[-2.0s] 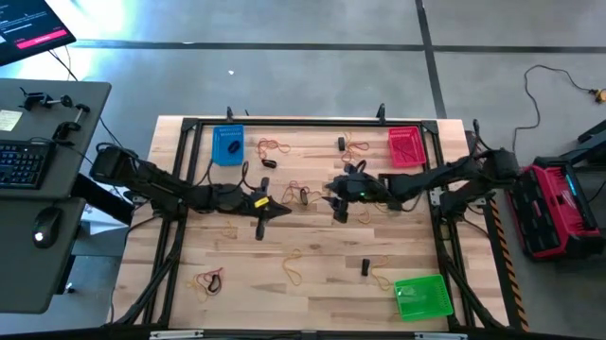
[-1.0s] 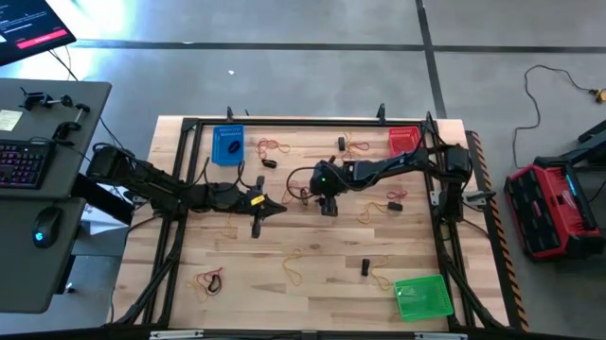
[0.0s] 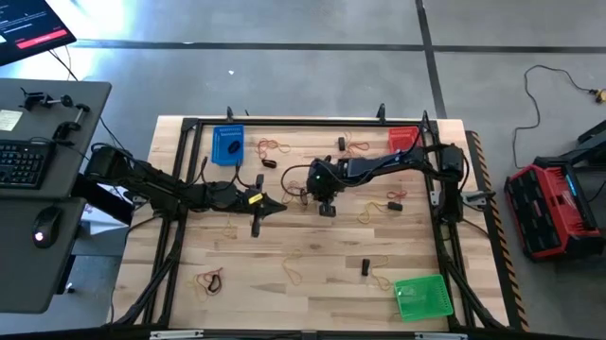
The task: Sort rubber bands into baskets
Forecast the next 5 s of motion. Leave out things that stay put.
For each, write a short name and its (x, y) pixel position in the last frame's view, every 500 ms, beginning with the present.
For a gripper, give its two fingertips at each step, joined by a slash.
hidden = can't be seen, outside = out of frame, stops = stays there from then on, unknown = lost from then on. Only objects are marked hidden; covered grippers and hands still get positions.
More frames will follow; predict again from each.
robot's left gripper: (287, 209)/(287, 209) (286, 208)/(286, 208) (286, 208)/(286, 208) (285, 210)/(285, 210) (285, 211)/(285, 211) (284, 213)/(284, 213) (283, 217)/(283, 217) (283, 218)/(283, 218) (283, 218)/(283, 218) (283, 219)/(283, 219) (282, 225)/(282, 225)
robot's right gripper: (315, 200)/(315, 200) (308, 207)/(308, 207) (319, 216)/(319, 216) (347, 225)/(347, 225) (377, 263)/(377, 263) (418, 294)/(418, 294) (432, 286)/(432, 286) (440, 288)/(440, 288) (429, 287)/(429, 287) (419, 290)/(419, 290) (414, 295)/(414, 295)

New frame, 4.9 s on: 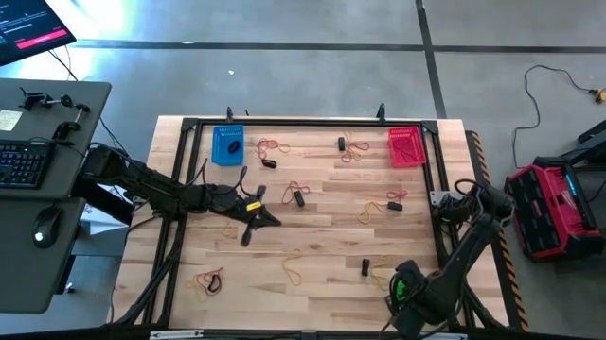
robot's left gripper: (282, 225)/(282, 225) (281, 228)/(281, 228) (281, 229)/(281, 229) (281, 229)/(281, 229) (280, 229)/(280, 229) (280, 229)/(280, 229) (282, 223)/(282, 223) (284, 210)/(284, 210) (285, 202)/(285, 202) stops
robot's right gripper: (417, 293)/(417, 293) (415, 290)/(415, 290) (416, 291)/(416, 291) (419, 295)/(427, 291) (426, 290)/(426, 289) (388, 260)/(388, 260) (356, 227)/(356, 227) (342, 175)/(344, 174) (346, 148)/(354, 146) (339, 146)/(348, 143) (338, 146)/(347, 143)

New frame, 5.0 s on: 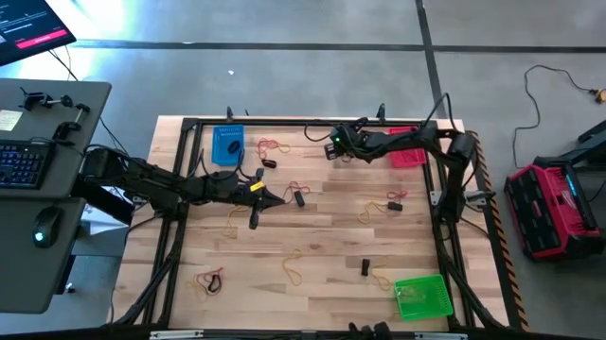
black rubber band: hidden hidden hidden (300, 182) (294, 188) (292, 194) (292, 193) (292, 192) (293, 192) (293, 189) (279, 183)
robot's left gripper: (285, 202)/(285, 202) (285, 202)/(285, 202) (285, 191)/(285, 192) (282, 181)/(284, 191) (285, 186)/(286, 197) (289, 187)/(290, 197) (290, 193)/(291, 196) (289, 189)/(289, 189) (289, 188)/(289, 188) (288, 186)/(288, 186) (274, 177)/(274, 177)
robot's right gripper: (338, 146)/(347, 143) (340, 145)/(340, 145) (314, 165)/(314, 165) (300, 185)/(300, 185) (295, 191)/(295, 191) (293, 196)/(293, 196) (293, 196)/(293, 196) (293, 196)/(293, 196) (291, 198)/(295, 189) (296, 194)/(301, 182) (299, 191)/(304, 180)

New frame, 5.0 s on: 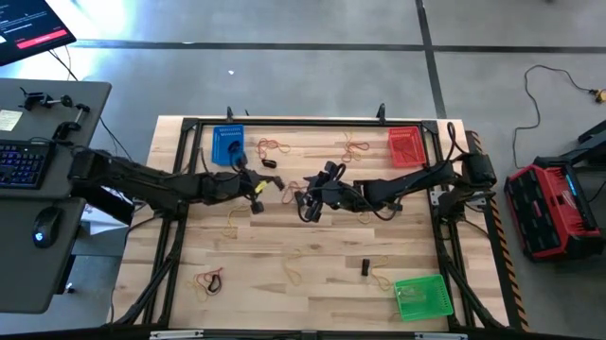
black rubber band: (279, 183) (261, 171) hidden hidden hidden hidden hidden hidden hidden (231, 154) (231, 154)
robot's left gripper: (274, 177)/(274, 177) (240, 156)/(240, 156) (226, 146)/(226, 146) (225, 151)/(225, 151) (226, 150)/(226, 150) (226, 149)/(227, 150) (223, 146)/(228, 151) (237, 143)/(238, 144) (257, 153)/(257, 153) (260, 145)/(260, 145) (265, 139)/(265, 139)
robot's right gripper: (299, 191)/(304, 180) (303, 186)/(303, 186) (303, 186)/(303, 186) (303, 186)/(303, 186) (303, 186)/(303, 186) (303, 186)/(303, 186) (303, 186)/(303, 186) (304, 187)/(304, 186) (303, 192)/(303, 192) (297, 193)/(297, 193) (305, 192)/(305, 192)

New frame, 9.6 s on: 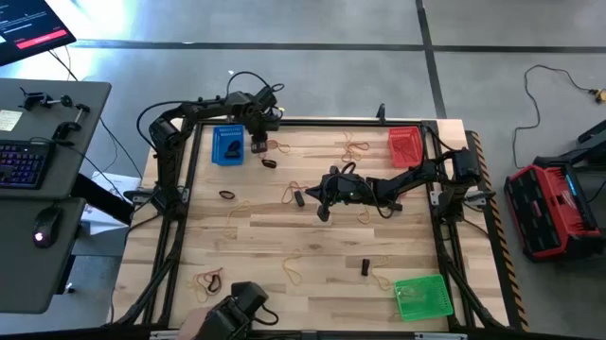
red rubber band: (270, 147) (272, 144) (274, 141) (279, 148) (288, 167) (292, 177) (293, 183) (294, 186) (302, 178) (314, 168) hidden
robot's left gripper: (263, 138)/(264, 141) (258, 138)/(258, 138) (266, 128)/(266, 128) (278, 141)/(278, 141) (293, 165)/(293, 165) (292, 172)/(292, 172) (292, 180)/(292, 180) (294, 184)/(294, 184) (291, 178)/(290, 184) (289, 189)/(288, 195) (289, 197)/(287, 204)
robot's right gripper: (306, 192)/(306, 192) (306, 192)/(306, 192) (309, 186)/(309, 186) (305, 185)/(309, 176) (297, 184)/(302, 174) (295, 188)/(300, 177) (297, 187)/(301, 177) (298, 185)/(298, 184) (299, 181)/(300, 181) (325, 154)/(325, 154) (384, 130)/(384, 130)

